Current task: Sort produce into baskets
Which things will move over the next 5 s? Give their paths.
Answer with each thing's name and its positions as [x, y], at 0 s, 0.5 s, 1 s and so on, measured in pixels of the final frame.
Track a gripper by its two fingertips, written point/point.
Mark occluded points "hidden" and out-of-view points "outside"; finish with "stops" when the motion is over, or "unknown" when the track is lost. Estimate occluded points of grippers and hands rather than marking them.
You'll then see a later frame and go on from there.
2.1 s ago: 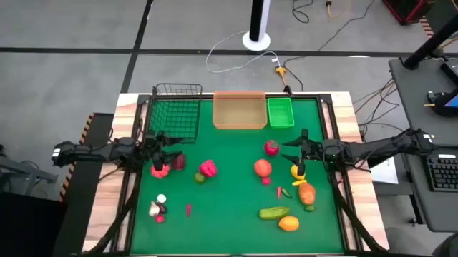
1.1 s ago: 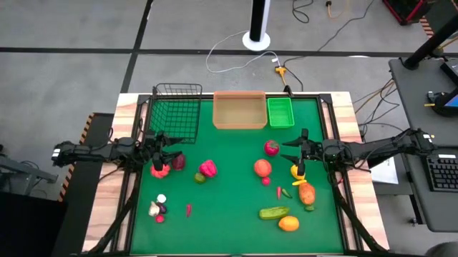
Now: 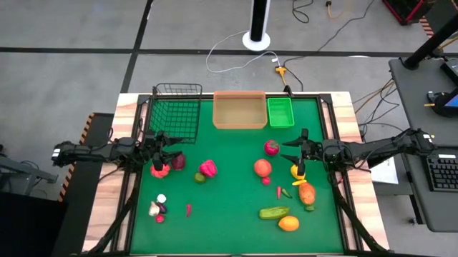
robot's left gripper: [182, 140]/[182, 152] [182, 140]/[182, 152] [180, 133]/[180, 144] [177, 129]/[178, 137] [179, 129]/[181, 134] [183, 133]/[181, 140] [175, 130]/[181, 141] [163, 154]/[164, 156] [160, 151]/[160, 151] [159, 142]/[159, 142] [160, 144]/[160, 144]
robot's right gripper: [280, 155]/[281, 146] [280, 155]/[281, 145] [280, 153]/[281, 145] [280, 152]/[281, 143] [279, 149]/[281, 141] [279, 147]/[280, 139] [277, 142]/[279, 133] [271, 143]/[274, 134] [265, 140]/[268, 130] stops

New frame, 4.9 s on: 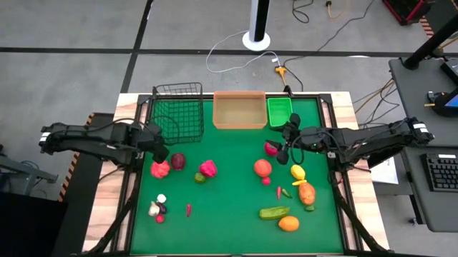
orange-red peach: [263, 168] [263, 168] [263, 168] [263, 168] hidden hidden hidden [238, 153] [231, 138] stops
robot's left gripper: [158, 142]/[158, 142] [192, 138]/[192, 138] [200, 140]/[200, 141] [200, 134]/[203, 147] [202, 135]/[205, 148] [203, 135]/[206, 148] [203, 135]/[206, 148] [213, 145]/[213, 159] [210, 138]/[211, 152] [187, 124]/[195, 135] [181, 118]/[189, 128]
robot's right gripper: [265, 139]/[269, 130] [261, 147]/[264, 138] [264, 157]/[268, 146] [265, 173]/[268, 157] [262, 176]/[264, 160] [261, 175]/[262, 162] [257, 171]/[258, 159] [238, 160]/[240, 147] [230, 144]/[234, 130] stops

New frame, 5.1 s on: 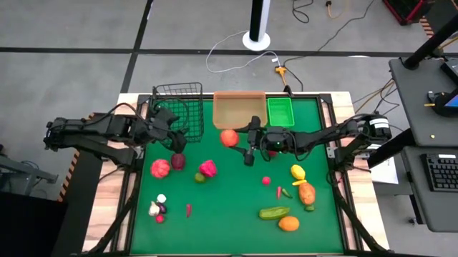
orange-red peach: [229, 138] [202, 123] [189, 116] [191, 120] [180, 112] [173, 104] stops
robot's left gripper: [181, 118]/[189, 128] [164, 103]/[175, 113] [153, 102]/[164, 112] [157, 106]/[167, 115] [159, 108]/[169, 118] [173, 124]/[181, 135] [188, 154]/[192, 167] [197, 174]/[197, 188] [198, 177]/[198, 190] [200, 175]/[201, 186] [199, 176]/[200, 184]
robot's right gripper: [229, 144]/[232, 131] [203, 130]/[206, 117] [188, 122]/[192, 111] [190, 126]/[194, 113] [191, 128]/[194, 113] [217, 128]/[219, 111] [244, 147]/[246, 130] [250, 159]/[252, 141] stops

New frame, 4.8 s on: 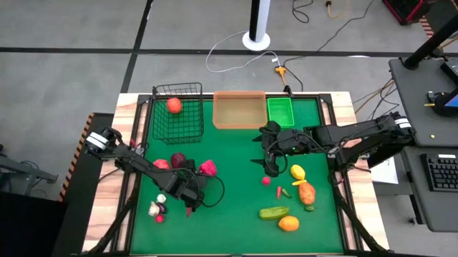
green lime: hidden hidden [190, 144] [179, 107] hidden hidden [173, 125] hidden hidden hidden [174, 128]
robot's left gripper: [199, 175]/[200, 185] [197, 175]/[198, 183] [187, 137]/[190, 145] [172, 102]/[178, 108] [172, 103]/[177, 109] [174, 104]/[180, 111] [177, 101]/[184, 109] [192, 123]/[199, 133] [196, 133]/[203, 143] stops
robot's right gripper: [251, 160]/[252, 142] [251, 160]/[252, 142] [251, 160]/[252, 142] [251, 160]/[253, 142] [253, 160]/[255, 143] [253, 160]/[255, 143] [254, 160]/[257, 144] [262, 157]/[269, 143] [272, 156]/[282, 145] [295, 163]/[307, 153] [303, 183]/[316, 174]

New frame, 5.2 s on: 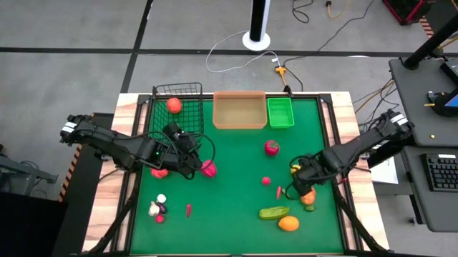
orange-brown potato: [306, 193] [306, 193] [306, 193] [306, 193] [307, 193] [308, 193] [291, 175] [270, 154] [253, 122] [250, 102] [253, 100]
robot's left gripper: [194, 133]/[201, 144] [193, 133]/[200, 144] [193, 133]/[200, 144] [192, 134]/[199, 144] [192, 134]/[199, 144] [192, 134]/[199, 144] [191, 139]/[198, 149] [184, 154]/[190, 165] [176, 158]/[181, 168] [179, 143]/[183, 155] [180, 138]/[186, 149]
robot's right gripper: [307, 189]/[322, 181] [306, 193]/[320, 186] [302, 194]/[316, 187] [301, 194]/[315, 188] [301, 194]/[314, 189] [302, 194]/[313, 189] [292, 184]/[302, 179] [267, 161]/[275, 152] [251, 126]/[259, 117] [245, 105]/[253, 98] [247, 104]/[255, 97]

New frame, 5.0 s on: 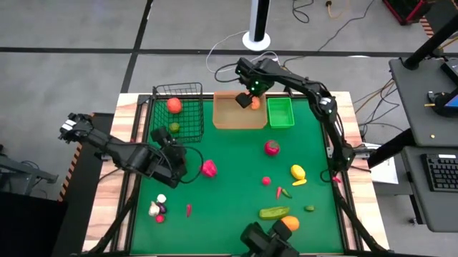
robot's left gripper: [180, 138]/[186, 149] [181, 137]/[186, 148] [182, 142]/[187, 152] [196, 153]/[197, 165] [211, 164]/[208, 175] [213, 165]/[208, 176] [217, 164]/[207, 178] [215, 163]/[205, 176] [213, 164]/[205, 174] [229, 144]/[222, 157] [241, 100]/[241, 113]
robot's right gripper: [247, 104]/[255, 97] [247, 106]/[255, 100] [246, 107]/[255, 100] [246, 104]/[256, 95] [247, 103]/[255, 91] [260, 102]/[269, 90] [265, 110]/[274, 99] [266, 111]/[275, 100] [265, 111]/[275, 99] [266, 111]/[276, 100] [273, 109]/[283, 97]

